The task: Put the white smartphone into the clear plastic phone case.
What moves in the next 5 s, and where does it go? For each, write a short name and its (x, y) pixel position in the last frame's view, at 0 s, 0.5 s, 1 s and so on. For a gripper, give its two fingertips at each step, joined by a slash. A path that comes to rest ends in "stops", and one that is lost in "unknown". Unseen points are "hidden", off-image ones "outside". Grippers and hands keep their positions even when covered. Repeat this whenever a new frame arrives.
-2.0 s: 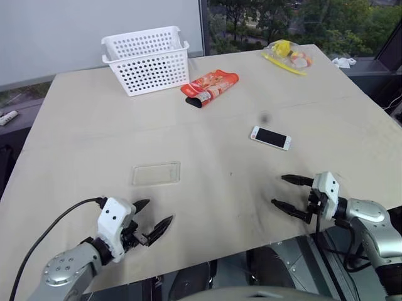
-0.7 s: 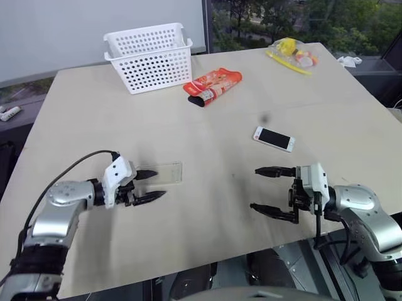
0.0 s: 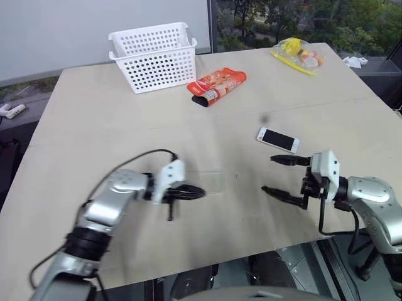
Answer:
clear plastic phone case: (202, 183) (225, 183) (221, 185) stops
white smartphone: (278, 140) (275, 139) (270, 137) (266, 138) (264, 138) (263, 138) (262, 139) (260, 140) (258, 142) (257, 144) (258, 146)
left gripper: (205, 191)/(206, 194) (236, 184)/(241, 212) (205, 144)/(219, 170) (192, 145)/(210, 167) (192, 145)/(209, 167) (191, 145)/(208, 167) stops
right gripper: (270, 158)/(261, 187) (298, 140)/(283, 159) (284, 132)/(272, 147) (276, 134)/(268, 152) (275, 133)/(267, 151) (274, 133)/(264, 151) (271, 133)/(262, 151) (263, 133)/(256, 153) (255, 133)/(249, 155) (256, 136)/(250, 156) (261, 141)/(255, 156)

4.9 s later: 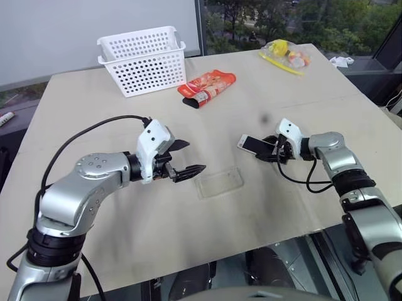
white smartphone: (258, 146) (257, 147) (257, 147) (256, 147) (250, 153) (239, 168) (238, 172) (239, 174) stops
left gripper: (190, 144)/(206, 166) (190, 144)/(206, 166) (191, 146)/(207, 169) (192, 146)/(209, 169) (195, 145)/(211, 169) (201, 145)/(214, 170) (210, 157)/(219, 174) (220, 171)/(224, 179) (227, 180)/(228, 183) stops
right gripper: (261, 140)/(255, 156) (260, 142)/(256, 157) (265, 142)/(258, 160) (265, 142)/(257, 159) (258, 146)/(254, 163) (243, 155)/(247, 178) (241, 158)/(248, 182) (242, 159)/(250, 182) (243, 160)/(253, 183) (249, 158)/(259, 184) (268, 161)/(274, 179)

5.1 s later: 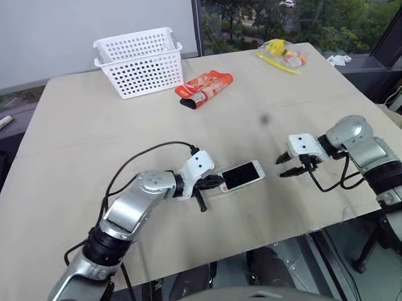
clear plastic phone case: (219, 184) (219, 184) (220, 183) (220, 183) (220, 183) (221, 182) (223, 180) (228, 179) (241, 174) stops
white smartphone: (241, 176) (241, 176) (242, 175) (242, 175) (242, 175) (243, 175) (244, 174) (247, 173) (255, 169) (255, 169) (251, 172)
left gripper: (224, 179)/(224, 181) (200, 176)/(200, 178) (200, 193)/(200, 195) (200, 192)/(200, 194) (200, 191)/(200, 194) (201, 191)/(201, 193) (203, 190)/(203, 192) (208, 188)/(208, 190) (223, 184)/(223, 186) stops
right gripper: (276, 163)/(280, 176) (268, 169)/(269, 172) (264, 166)/(265, 169) (263, 163)/(265, 166) (263, 165)/(264, 167) (265, 159)/(266, 161) (264, 163)/(264, 165) (264, 164)/(264, 166) (258, 168)/(259, 171) (285, 152)/(285, 155) (276, 160)/(276, 163)

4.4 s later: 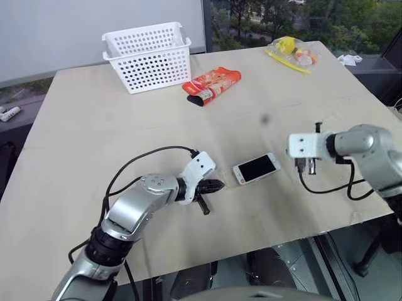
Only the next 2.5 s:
white smartphone: (256, 169) (252, 171) (248, 174) (244, 173) (241, 173) (238, 172)
left gripper: (224, 183)/(224, 186) (224, 182)/(224, 185) (223, 182)/(224, 184) (223, 179)/(224, 181) (225, 175)/(225, 177) (227, 171)/(227, 173)
right gripper: (286, 150)/(287, 154) (278, 158)/(278, 161) (269, 166)/(269, 169) (264, 166)/(265, 169) (260, 168)/(260, 171) (255, 170)/(255, 173)

